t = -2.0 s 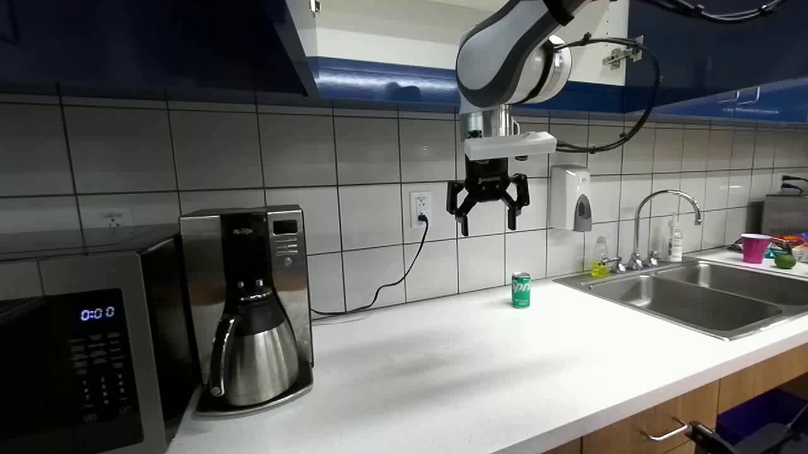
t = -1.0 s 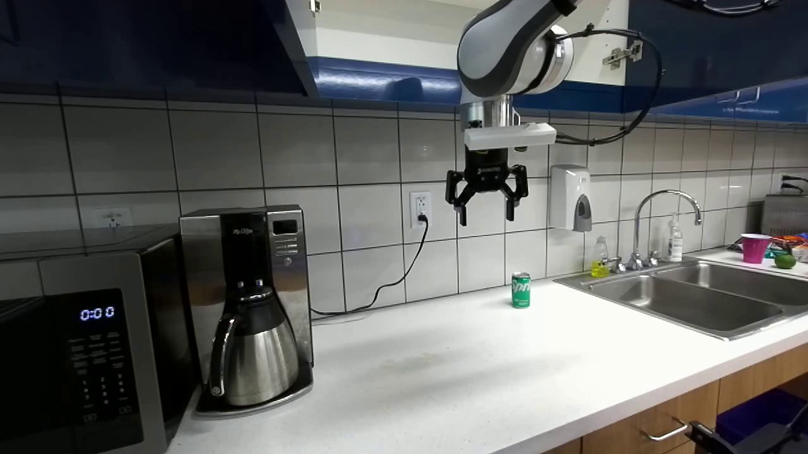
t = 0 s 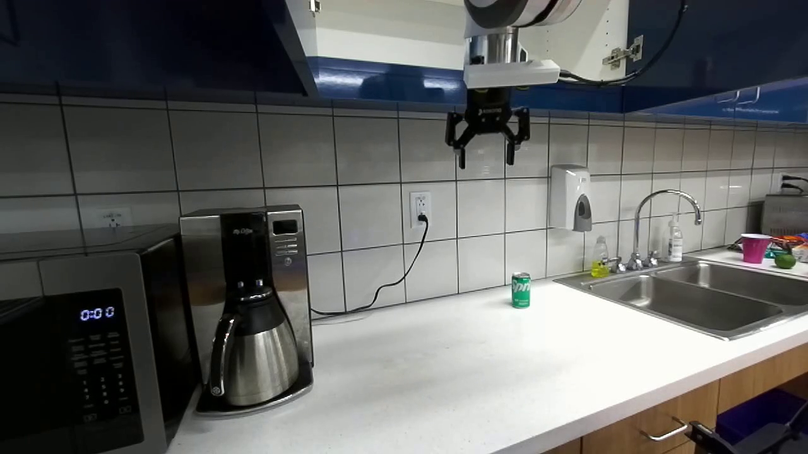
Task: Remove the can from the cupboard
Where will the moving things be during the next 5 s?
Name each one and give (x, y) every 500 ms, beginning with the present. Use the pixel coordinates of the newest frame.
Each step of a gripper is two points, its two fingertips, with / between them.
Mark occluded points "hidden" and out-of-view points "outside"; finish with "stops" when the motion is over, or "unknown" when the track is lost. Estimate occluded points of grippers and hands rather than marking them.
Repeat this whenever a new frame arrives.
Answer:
gripper: (507, 164)/(464, 168) (507, 129)/(464, 132) (514, 101)/(470, 105) (518, 81)/(474, 86) (516, 70)/(474, 75) (515, 64)/(474, 69) (520, 58)/(480, 62) (520, 59)/(481, 64) (520, 56)/(482, 62) (523, 55)/(486, 60) (522, 51)/(485, 55)

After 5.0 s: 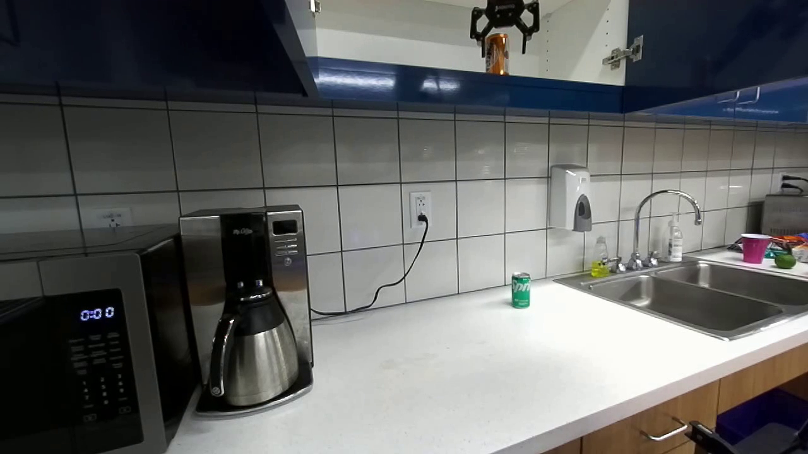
orange soda can: (496, 55) (496, 55) (496, 55) (496, 55) (496, 55) (494, 55) (487, 55) (477, 54) (466, 50) (463, 40) (470, 25)
gripper: (522, 51)/(485, 55) (519, 51)/(483, 55) (515, 53)/(479, 57) (512, 53)/(477, 56) (511, 54)/(476, 57) (506, 58)/(478, 61) (502, 60)/(479, 62) (489, 59)/(466, 60) (477, 54)/(453, 55) (476, 42)/(452, 43) (483, 23)/(457, 24)

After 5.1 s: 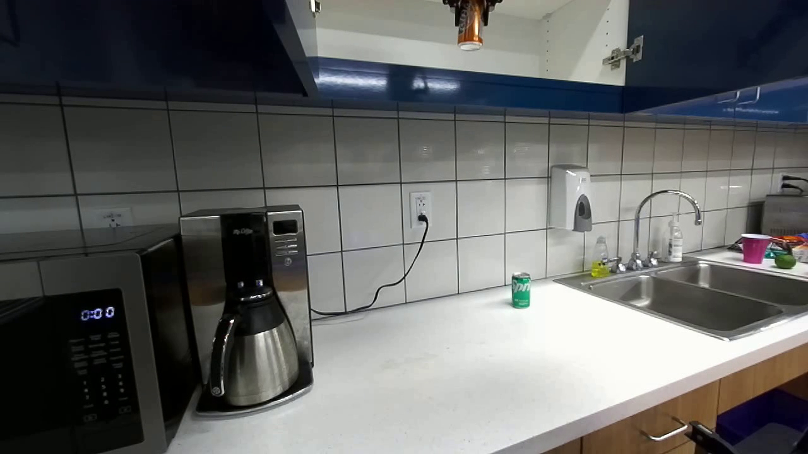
orange soda can: (471, 23) (480, 29) (486, 41) (487, 69) (485, 106) (483, 143) (480, 171) (477, 198) (473, 216) (471, 239) (467, 261)
gripper: (484, 22)/(459, 24) (494, 31)/(467, 33) (502, 39)/(474, 43) (498, 73)/(469, 75) (498, 121)/(470, 123) (496, 146)/(468, 148) (495, 175)/(469, 178) (491, 199)/(465, 201) (486, 216)/(460, 219) (483, 238)/(458, 241) (478, 260)/(454, 264)

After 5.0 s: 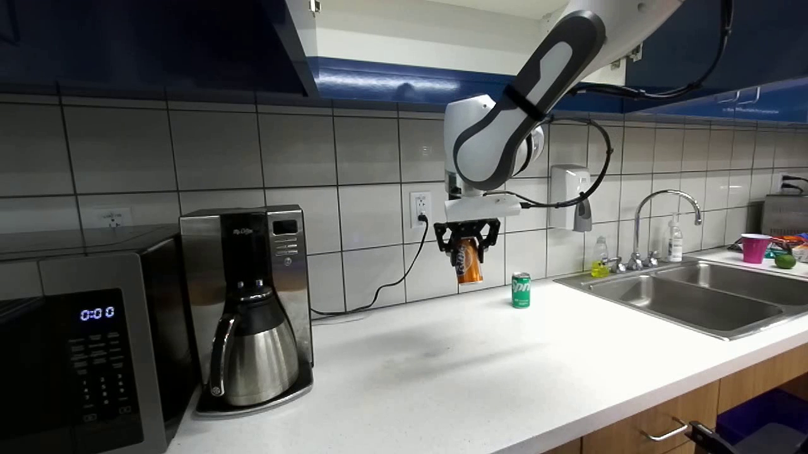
orange soda can: (467, 261) (464, 286) (464, 309) (464, 327) (460, 327) stops
gripper: (478, 260)/(454, 264) (474, 283)/(451, 287) (475, 309)/(452, 312) (474, 325)/(452, 328) (470, 325)/(448, 328) (466, 324)/(444, 327) (470, 325)/(441, 330) (477, 320)/(443, 325) (484, 294)/(449, 297) (488, 269)/(451, 274) (487, 252)/(449, 258)

